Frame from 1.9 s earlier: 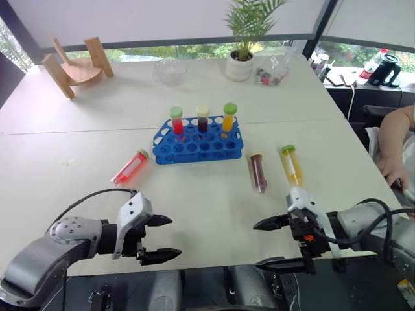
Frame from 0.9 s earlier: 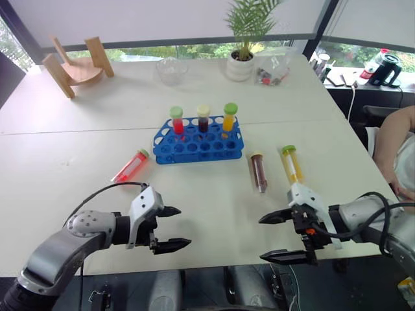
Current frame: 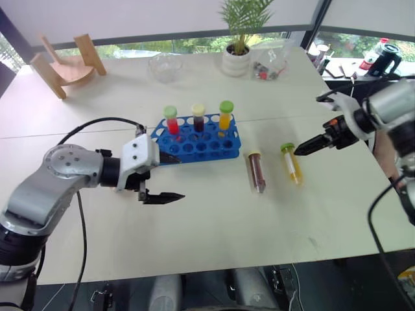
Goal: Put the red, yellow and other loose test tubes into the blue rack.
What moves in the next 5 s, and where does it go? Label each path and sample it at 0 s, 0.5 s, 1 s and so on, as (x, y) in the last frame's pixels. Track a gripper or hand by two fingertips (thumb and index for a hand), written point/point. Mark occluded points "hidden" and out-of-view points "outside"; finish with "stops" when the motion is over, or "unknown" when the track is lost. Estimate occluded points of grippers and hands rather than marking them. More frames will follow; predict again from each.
yellow test tube with green cap: (292, 164) (301, 163) (264, 112) (240, 111) (233, 124) (226, 136) (223, 138) (224, 138) (226, 138) (226, 138) hidden
brown test tube with cream cap: (257, 172) (257, 172) (255, 171) (255, 170) (255, 170) (255, 170) (252, 170) (250, 170) (241, 160) (201, 134) (194, 130)
left gripper: (182, 161)/(185, 196) (185, 168)/(191, 203) (155, 154)/(166, 182) (151, 148)/(163, 173) (151, 151)/(163, 175) (152, 154)/(163, 178) (169, 148)/(177, 179) (181, 153)/(188, 185) (172, 154)/(181, 184) (142, 143)/(154, 169) (140, 141)/(152, 167)
right gripper: (296, 150)/(294, 154) (291, 155)/(289, 161) (268, 102)/(255, 108) (249, 101)/(230, 107) (240, 113)/(222, 121) (232, 124)/(213, 134) (260, 144)/(241, 159) (255, 159)/(247, 170) (236, 152)/(231, 160) (203, 125)/(189, 134) (200, 122)/(184, 129)
human hand: outside outside (409, 187)/(397, 192) (410, 187)/(394, 189) (408, 186)/(391, 185) (407, 186)/(388, 180) outside outside outside (407, 186)/(386, 180) (405, 186)/(385, 180)

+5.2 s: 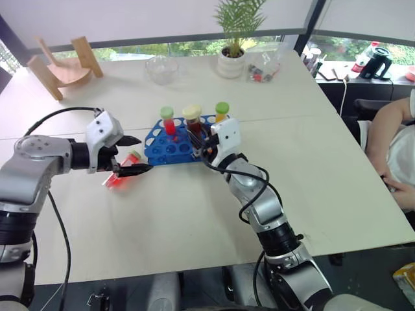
brown test tube with cream cap: (195, 131) (194, 133) (198, 141) (200, 141) (198, 141) (201, 140) (204, 140) stops
red test tube with green cap: (123, 169) (123, 169) (124, 169) (125, 169) (124, 169) (123, 146) (147, 126) (175, 123) (177, 127) (178, 132) (176, 139)
left gripper: (142, 141)/(154, 167) (144, 142)/(156, 167) (136, 137)/(150, 161) (108, 124)/(125, 145) (126, 155)/(136, 170) (125, 141)/(131, 149) (145, 121)/(155, 125) (167, 116)/(182, 120) (171, 120)/(185, 124) (171, 124)/(186, 131) (165, 129)/(184, 144)
right gripper: (201, 123)/(186, 128) (199, 121)/(184, 129) (203, 121)/(180, 142) (202, 141)/(188, 177) (202, 176)/(200, 216) (211, 175)/(206, 212) (225, 165)/(219, 198) (232, 152)/(224, 181) (231, 149)/(222, 177) stops
human hand: (405, 185)/(384, 179) (405, 185)/(385, 180) (406, 186)/(385, 180) (407, 187)/(387, 182) (406, 185)/(386, 180) (408, 188)/(390, 183) (411, 191)/(395, 187) stops

